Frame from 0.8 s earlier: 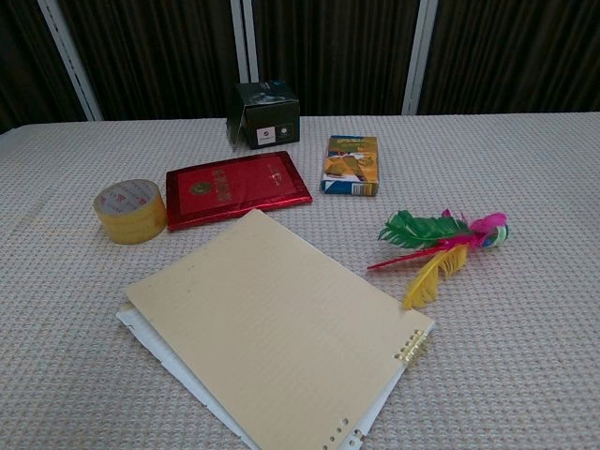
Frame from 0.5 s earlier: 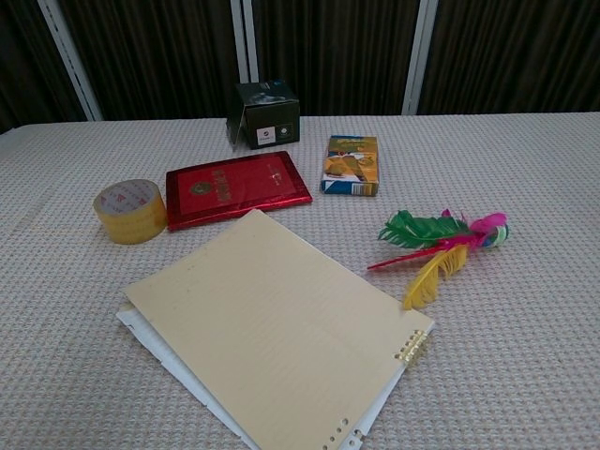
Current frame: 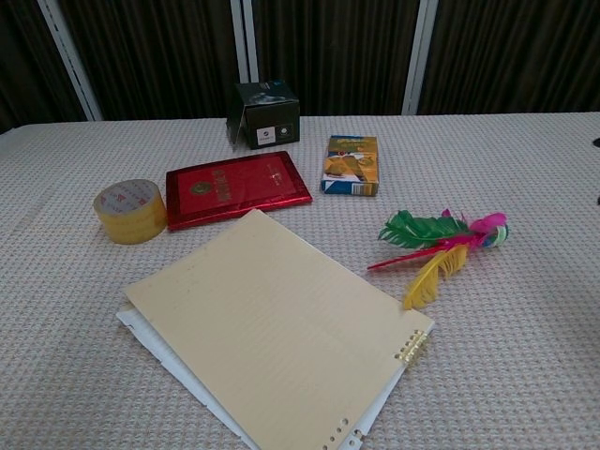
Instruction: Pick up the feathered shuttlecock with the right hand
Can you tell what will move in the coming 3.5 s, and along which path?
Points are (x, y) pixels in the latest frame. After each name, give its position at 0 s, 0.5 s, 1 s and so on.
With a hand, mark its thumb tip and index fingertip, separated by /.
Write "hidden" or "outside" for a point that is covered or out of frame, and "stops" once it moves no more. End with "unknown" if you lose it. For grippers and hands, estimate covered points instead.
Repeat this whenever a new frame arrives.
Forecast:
colorful feathered shuttlecock: (444, 247) (444, 247) (444, 247) (442, 248) (445, 245) (476, 220) (526, 193) (532, 183)
right robot hand: (598, 267)/(598, 202) (506, 281)/(458, 219) (453, 247)/(409, 199) (442, 255)/(411, 213) (435, 257)/(415, 219) (459, 229)/(445, 193) (539, 194)/(517, 165) (576, 181)/(514, 114)

